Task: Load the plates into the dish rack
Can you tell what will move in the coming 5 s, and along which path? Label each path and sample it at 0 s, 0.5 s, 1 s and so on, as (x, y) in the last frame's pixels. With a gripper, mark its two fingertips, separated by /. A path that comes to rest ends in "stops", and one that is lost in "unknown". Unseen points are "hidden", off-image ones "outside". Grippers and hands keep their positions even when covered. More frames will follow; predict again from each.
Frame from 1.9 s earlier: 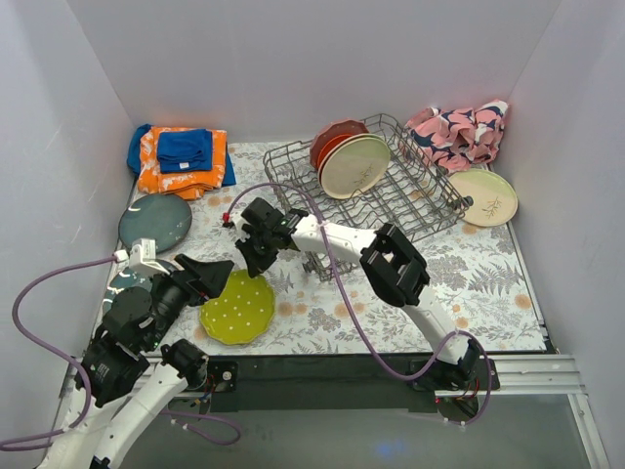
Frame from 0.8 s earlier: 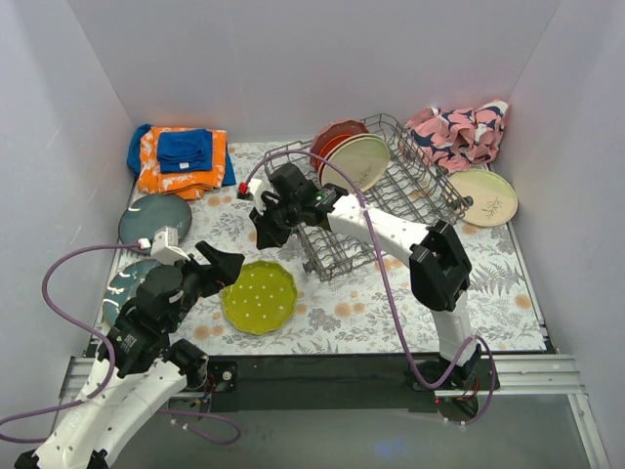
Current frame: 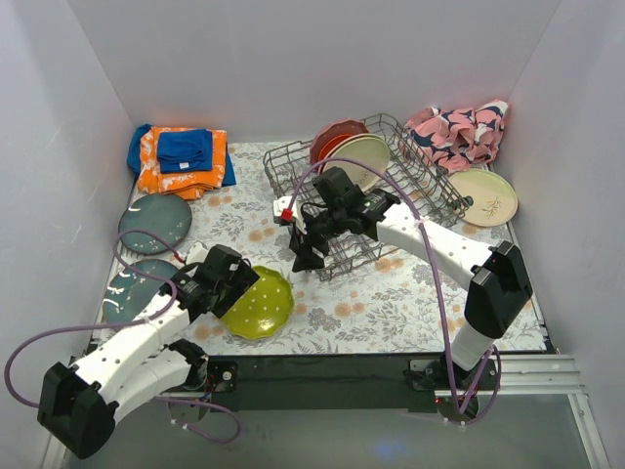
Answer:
green polka-dot plate: (256, 303) (256, 303) (259, 301) (262, 294) (258, 287) (256, 282) (258, 280) (262, 283) (264, 284) (260, 289) (255, 292)
robot's left gripper: (232, 302)/(256, 277) (219, 326)/(243, 302) (232, 331)/(240, 322) (227, 316)/(229, 313) (222, 303)/(224, 301) (227, 299)/(229, 297) (226, 299)/(228, 296) (222, 314)/(233, 298) (227, 314)/(241, 293) (234, 311)/(247, 290) (235, 303)/(241, 293)
robot's right gripper: (291, 271)/(289, 249) (294, 293)/(289, 273) (291, 319)/(282, 298) (294, 331)/(282, 309) (281, 331)/(269, 302) (272, 316)/(268, 299) (269, 310)/(269, 310) (270, 312)/(270, 312) (268, 315)/(268, 315) (261, 315)/(261, 315) (257, 317)/(257, 317)

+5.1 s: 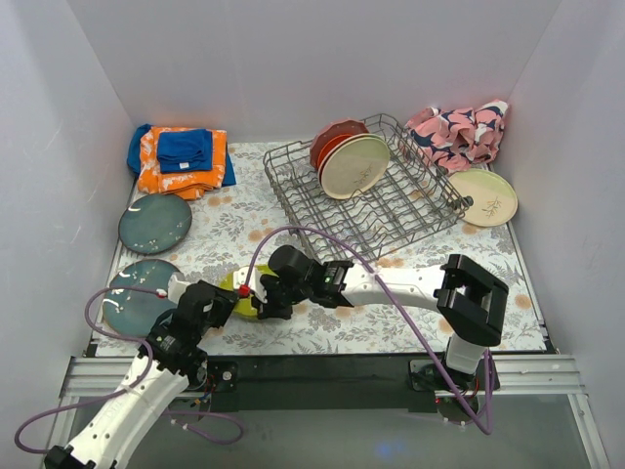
green polka-dot plate: (254, 292) (244, 273) (244, 249) (274, 212) (320, 180) (347, 175) (365, 173) (364, 170) (364, 175) stops
robot's left gripper: (235, 301)/(239, 293) (217, 290)/(221, 284) (207, 244)/(214, 240) (253, 189)/(261, 190) (313, 154)/(319, 158) (344, 149)/(349, 153) (365, 153)/(369, 159) (363, 147)/(367, 153) (366, 154)/(370, 160) (365, 157)/(370, 164) (368, 146)/(379, 159)
robot's right gripper: (257, 317)/(257, 317) (256, 331)/(246, 305) (290, 264)/(286, 235) (354, 196)/(365, 171) (385, 185)/(400, 167) (399, 182)/(415, 166) (401, 184)/(417, 168) stops

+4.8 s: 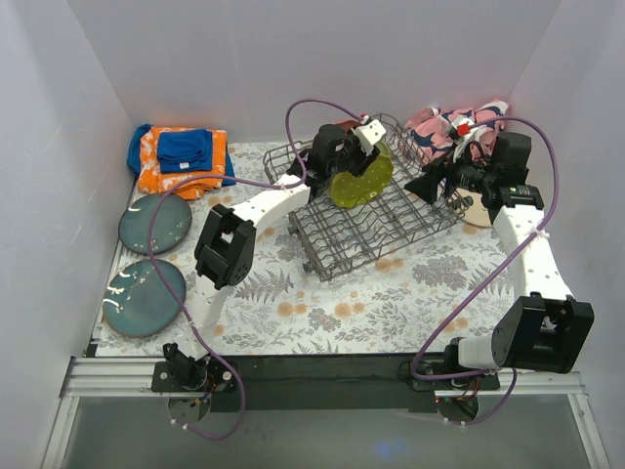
robot's left gripper: (369, 149)/(377, 159) (365, 137)/(379, 154) (350, 114)/(370, 131) (281, 176)/(309, 190) (279, 232)/(306, 222) (273, 221)/(294, 201) (202, 221)/(216, 196) (178, 210)/(202, 196) (181, 213)/(202, 212) (180, 218)/(194, 219) (176, 218)/(188, 221)
robot's right gripper: (405, 184)/(421, 168) (406, 184)/(422, 168) (407, 186)/(424, 169) (439, 202)/(463, 186) (435, 214)/(457, 199) (434, 217)/(455, 202) (399, 221)/(414, 203) (378, 239)/(388, 220) stops

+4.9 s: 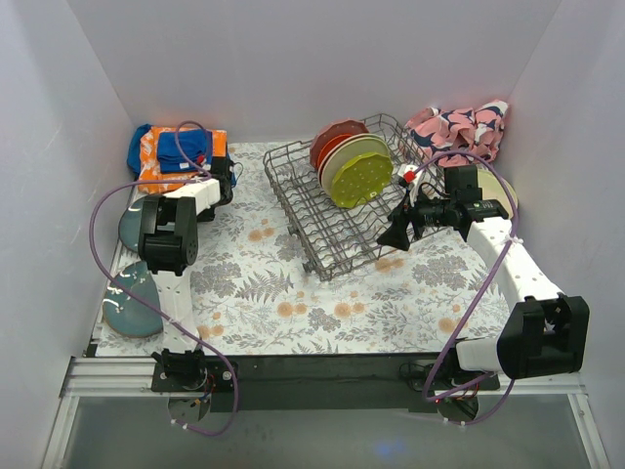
dark teal plate: (155, 224) (154, 224) (160, 219) (189, 195) (194, 201) (222, 193) (248, 181) (267, 175) (275, 177) (281, 181) (314, 180)
robot's left gripper: (177, 218)/(190, 221) (179, 219)/(184, 220) (185, 207)/(187, 208) (211, 193)/(214, 194) (220, 195)/(223, 196) (241, 205)/(244, 207) (263, 204)/(265, 207) (276, 201)/(278, 204) (284, 201)/(286, 204) (290, 201)/(298, 217) (285, 196)/(314, 220)
robot's right gripper: (377, 240)/(387, 219) (377, 240)/(387, 219) (377, 240)/(387, 219) (377, 240)/(387, 218) (377, 240)/(387, 219) (374, 221)/(384, 200) (329, 183)/(337, 173) (300, 166)/(316, 172) (294, 170)/(306, 174) (306, 178)/(306, 178) (339, 171)/(339, 171)

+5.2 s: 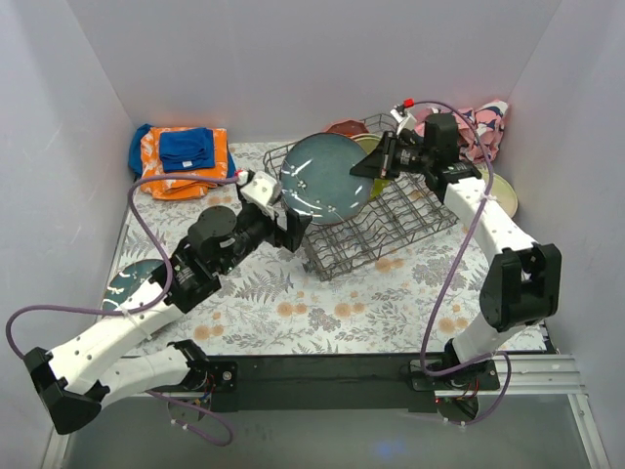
dark teal plate: (327, 179) (344, 214) (343, 218) (342, 220) (333, 217) (328, 205) (350, 185) (365, 181) (367, 179) (366, 176) (365, 184)
robot's left gripper: (280, 195)/(311, 214) (280, 203)/(295, 202) (298, 225)/(308, 224) (313, 223)/(315, 224) (309, 227)/(312, 227) (294, 215)/(297, 215) (316, 180)/(318, 181) (342, 179)/(345, 181) (346, 179)/(349, 181) (345, 172)/(348, 174) (345, 181)/(348, 183)
robot's right gripper: (350, 170)/(350, 170) (365, 196)/(365, 196) (364, 199)/(364, 199) (362, 200)/(362, 200) (361, 208)/(365, 199) (397, 191)/(412, 178) (422, 194)/(442, 182) stops

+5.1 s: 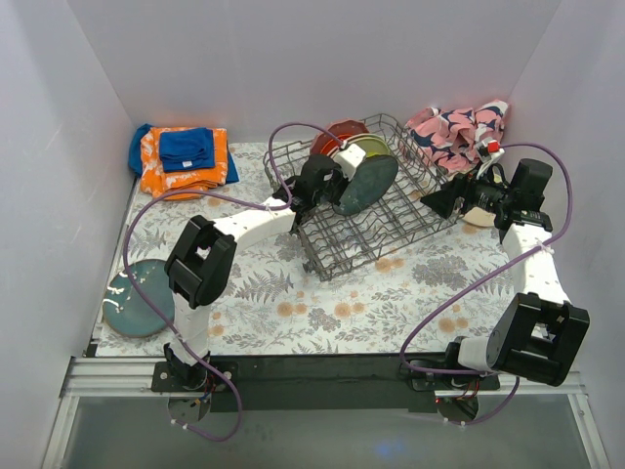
dark teal plate: (144, 298) (144, 298) (144, 298) (144, 298) (144, 298) (144, 298) (144, 298) (144, 298) (144, 300) (151, 299) (161, 290)
robot's left gripper: (345, 181)/(348, 183) (349, 175)/(355, 179) (351, 159)/(365, 169) (341, 141)/(366, 155) (263, 188)/(295, 191) (194, 218)/(226, 211) (187, 226)/(219, 219) (181, 235)/(212, 227) (184, 236)/(215, 227) (185, 238)/(215, 228) (173, 239)/(200, 228)
robot's right gripper: (422, 197)/(441, 185) (422, 197)/(441, 185) (422, 197)/(440, 186) (422, 197)/(440, 186) (398, 208)/(411, 192) (299, 247)/(298, 223) (213, 278)/(226, 263) (190, 284)/(206, 279) (175, 292)/(183, 290) (183, 286)/(183, 286) (197, 269)/(197, 269)

